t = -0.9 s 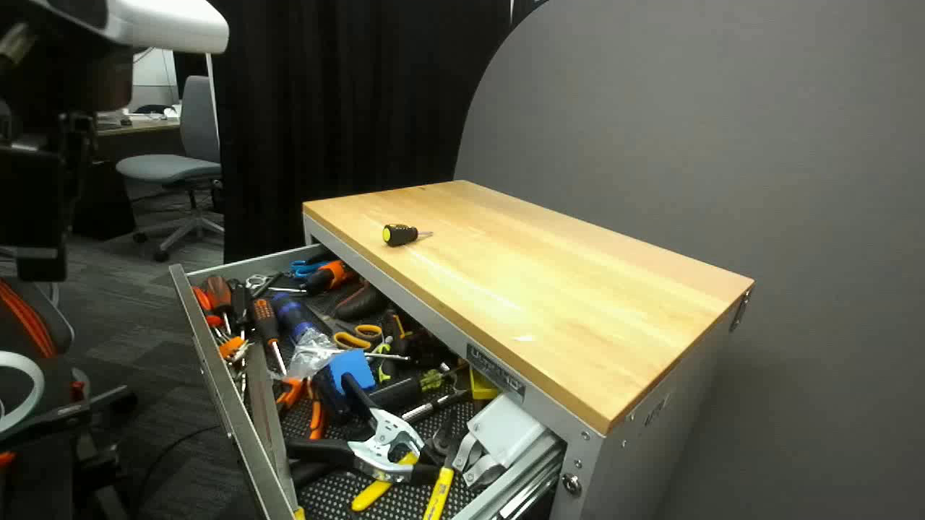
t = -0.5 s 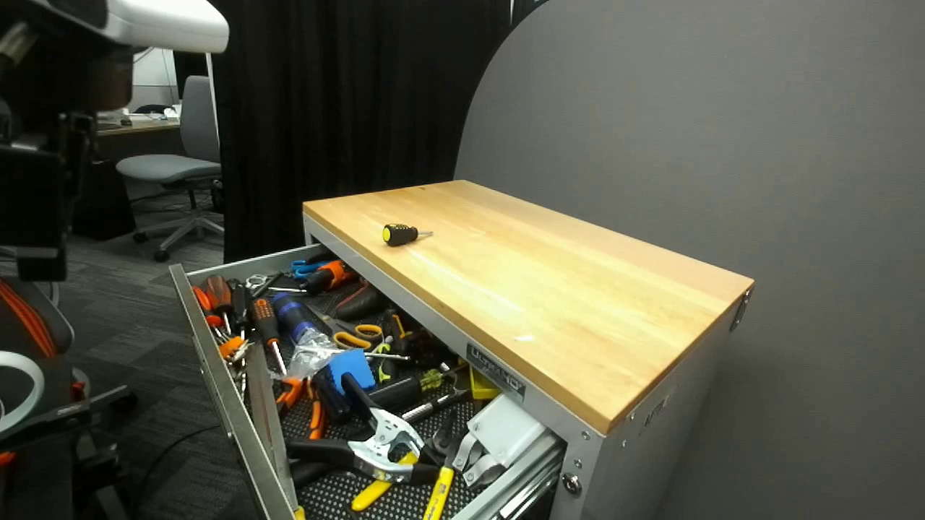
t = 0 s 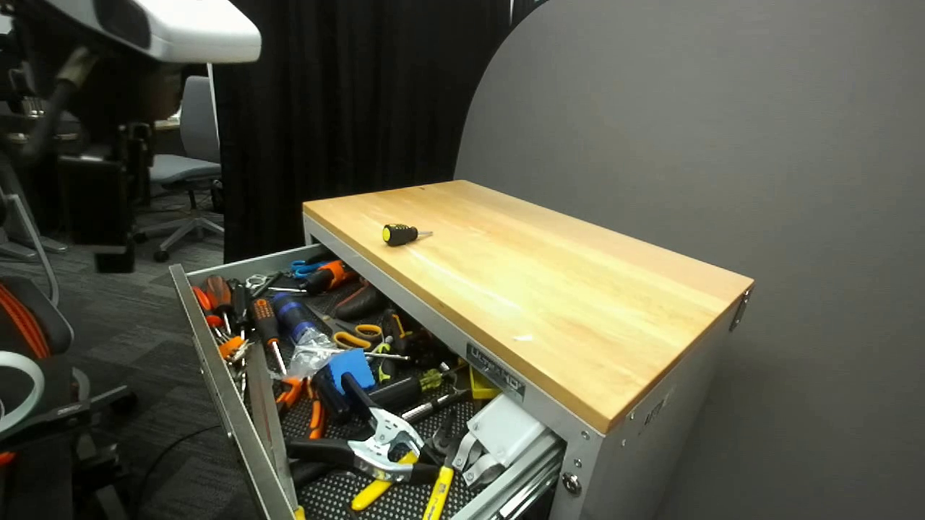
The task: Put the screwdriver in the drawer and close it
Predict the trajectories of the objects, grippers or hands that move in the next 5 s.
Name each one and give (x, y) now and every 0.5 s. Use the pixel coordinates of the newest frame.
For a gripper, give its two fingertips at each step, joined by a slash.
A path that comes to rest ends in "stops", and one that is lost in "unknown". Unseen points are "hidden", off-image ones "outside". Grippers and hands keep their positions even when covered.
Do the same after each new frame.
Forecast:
stubby black and yellow screwdriver: (403, 234) (403, 234) (403, 234) (403, 234) (402, 232) (402, 231) (396, 240) (349, 307) (332, 338) stops
gripper: (118, 268)/(137, 208) (272, 226)/(260, 190) (368, 215)/(348, 194) (402, 225)/(383, 209) (414, 233)/(400, 220) (411, 230)/(407, 224) (411, 233)/(408, 226) (385, 251)/(384, 242) (298, 328)/(299, 322) (204, 376)/(215, 340) (122, 457)/(152, 406)

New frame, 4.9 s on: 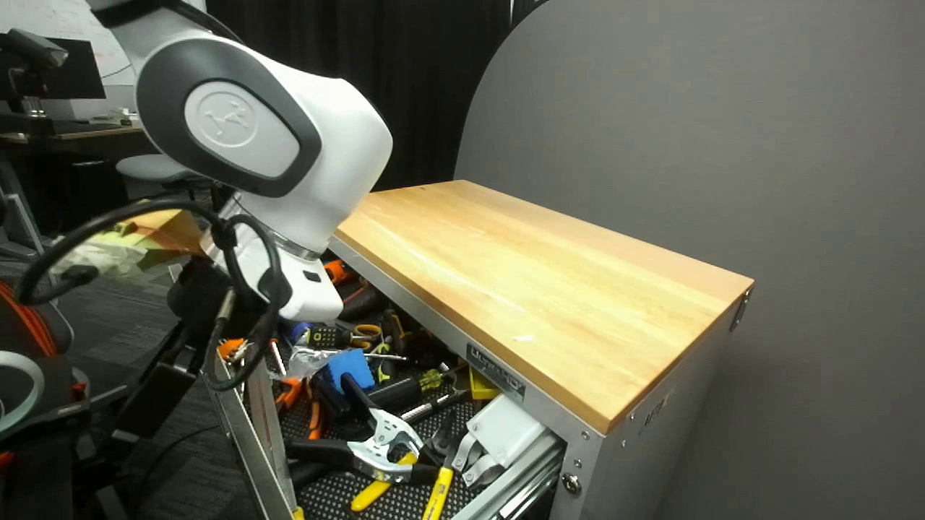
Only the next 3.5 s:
stubby black and yellow screwdriver: (332, 338) (359, 328) (374, 322) hidden hidden hidden hidden hidden
metal tool drawer with black front: (361, 393) (385, 387) (409, 382) (427, 376) (433, 373) stops
gripper: (111, 451)/(143, 396) (208, 438)/(218, 421) (291, 390)/(291, 390) (356, 357)/(356, 357) (390, 344)/(390, 343) (382, 338)/(382, 333) (331, 273)/(326, 250) unknown

